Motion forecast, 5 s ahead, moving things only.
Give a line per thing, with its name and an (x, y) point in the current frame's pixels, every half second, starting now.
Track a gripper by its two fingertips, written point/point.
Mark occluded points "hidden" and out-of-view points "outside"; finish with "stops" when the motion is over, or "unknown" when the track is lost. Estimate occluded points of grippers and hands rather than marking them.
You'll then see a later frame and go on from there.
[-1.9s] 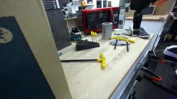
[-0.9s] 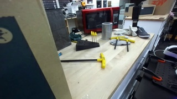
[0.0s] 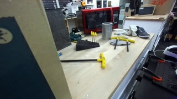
yellow T-handle hex key: (117, 40) (117, 40) (117, 40) (117, 40) (117, 40) (117, 40) (117, 40) (117, 38) (118, 33) (124, 34) (129, 39)
gripper: (136, 14)/(133, 16) (135, 15)/(131, 16) (130, 21)/(125, 22) (128, 29)/(122, 31) (126, 31)/(120, 33) (125, 35)/(119, 37) (122, 37)/(120, 38) (121, 36)/(120, 37) (122, 27)/(120, 27) (126, 29)/(125, 30) (129, 30)/(128, 31)

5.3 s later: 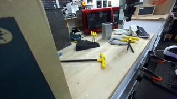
gripper: (129, 21)/(127, 21) (130, 16)/(128, 17) (135, 19)/(129, 18) (136, 19)/(130, 18) (136, 19)/(130, 18) (136, 19)/(130, 18) (136, 20)/(128, 20) (135, 26)/(128, 26) (135, 31)/(127, 31) (134, 36)/(124, 35) (131, 38)/(122, 35)

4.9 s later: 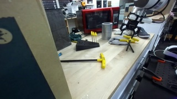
yellow T-handle hex key: (130, 41) (129, 41) (129, 41) (127, 39) (124, 36) (121, 31) (120, 16) (117, 6) (114, 5) (109, 8) (107, 11)
gripper: (131, 38)/(122, 35) (131, 39)/(121, 36) (131, 41)/(123, 39) (128, 41)/(124, 39) (126, 40)/(124, 39) (122, 31)/(120, 31) (121, 16)/(119, 16) (117, 2)/(115, 2) (114, 2)/(112, 2) (108, 7)/(107, 7) (106, 9)/(105, 9)

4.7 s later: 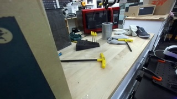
yellow T-handle hex key: (107, 10) (107, 13) (107, 19) (107, 22) (107, 24) (104, 24) (100, 30) (101, 39) (103, 44) stops
hollow metal cylinder: (107, 31) (107, 31) (107, 31) (107, 31) (107, 31) (106, 31) (103, 33) (103, 37) (104, 38) (102, 38) (102, 38)
gripper: (106, 8)/(105, 8) (107, 11)/(106, 11) (107, 19)/(105, 19) (107, 23)/(104, 24) (112, 22)/(105, 24) (112, 25)/(104, 25) (108, 28)/(100, 27) (115, 16)/(110, 17) (121, 11)/(121, 11) (130, 13)/(127, 15) (137, 7)/(133, 12)

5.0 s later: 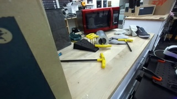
gripper: (137, 7)/(133, 12) (129, 7)/(128, 12) (118, 11)/(120, 14) (118, 11)/(119, 14) (114, 24)/(116, 28) (111, 35)/(116, 41) (109, 30)/(115, 38) (106, 31)/(110, 40) (103, 30)/(106, 39) (101, 34)/(103, 40) (101, 33)/(102, 38)

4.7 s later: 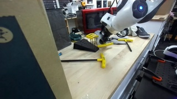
yellow T-handle hex key: (104, 43) (105, 40) (105, 37) (106, 35) (107, 32) (108, 30) (108, 29) (108, 28) (108, 26) (103, 24) (103, 24)
hollow metal cylinder: (101, 38) (102, 36) (104, 34) (105, 33) (106, 32) (107, 31) (108, 30) (107, 30) (107, 30) (105, 31) (105, 31)
gripper: (100, 34)/(102, 38) (101, 33)/(102, 37) (105, 30)/(105, 33) (108, 28)/(107, 31) (111, 28)/(109, 29) (113, 28)/(111, 28) (115, 29)/(112, 28) (114, 28)/(111, 26) (115, 25)/(112, 23) (115, 23)/(112, 21) (117, 25)/(112, 22)

